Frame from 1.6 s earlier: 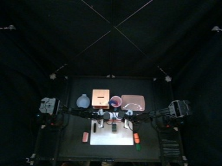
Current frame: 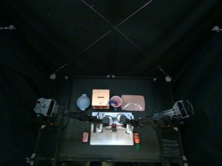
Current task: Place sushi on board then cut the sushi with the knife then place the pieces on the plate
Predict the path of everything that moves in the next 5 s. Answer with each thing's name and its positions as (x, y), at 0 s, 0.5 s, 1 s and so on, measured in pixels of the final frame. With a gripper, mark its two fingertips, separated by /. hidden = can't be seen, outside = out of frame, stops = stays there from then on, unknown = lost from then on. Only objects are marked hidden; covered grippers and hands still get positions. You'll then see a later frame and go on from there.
red knife: (115, 125) (115, 126) (115, 126) (115, 127) (115, 128) (116, 129) stops
left gripper: (109, 125)/(109, 126) (109, 125)/(109, 126) (109, 125)/(109, 126) (109, 126)/(109, 128) (109, 128)/(109, 129) (109, 129)/(109, 130) stops
right gripper: (121, 125)/(121, 126) (121, 125)/(121, 127) (121, 125)/(121, 127) (121, 127)/(121, 128) (122, 128)/(122, 129) (122, 129)/(122, 130) stops

